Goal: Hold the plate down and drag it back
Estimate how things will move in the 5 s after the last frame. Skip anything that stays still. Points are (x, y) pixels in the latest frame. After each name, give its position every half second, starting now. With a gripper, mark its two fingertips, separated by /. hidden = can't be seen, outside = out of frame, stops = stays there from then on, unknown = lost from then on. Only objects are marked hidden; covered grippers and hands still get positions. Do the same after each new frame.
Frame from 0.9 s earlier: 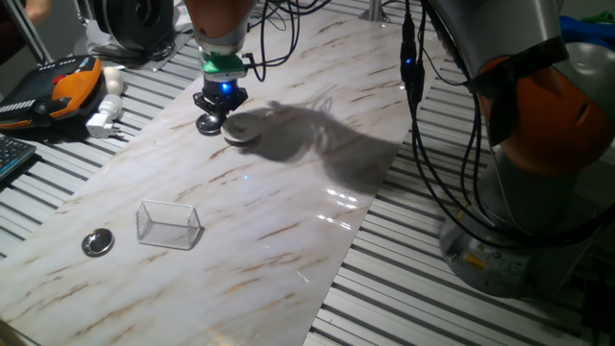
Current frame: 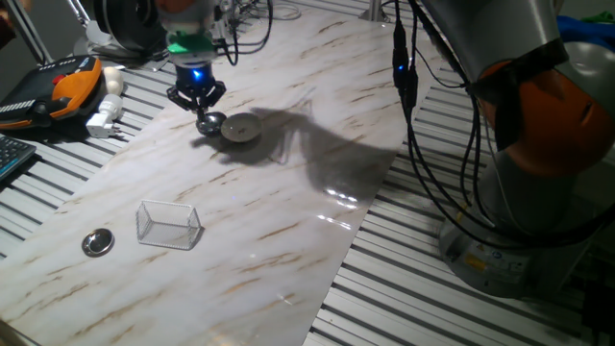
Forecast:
gripper: (200, 118)/(200, 118) (198, 115)/(198, 115) (202, 116)/(202, 116) (204, 119)/(204, 119) (203, 120)/(203, 120) (203, 119)/(203, 119) (203, 119)/(203, 119) (208, 106)/(208, 106) (217, 102)/(217, 102) (221, 103)/(221, 103) (221, 104)/(221, 104)

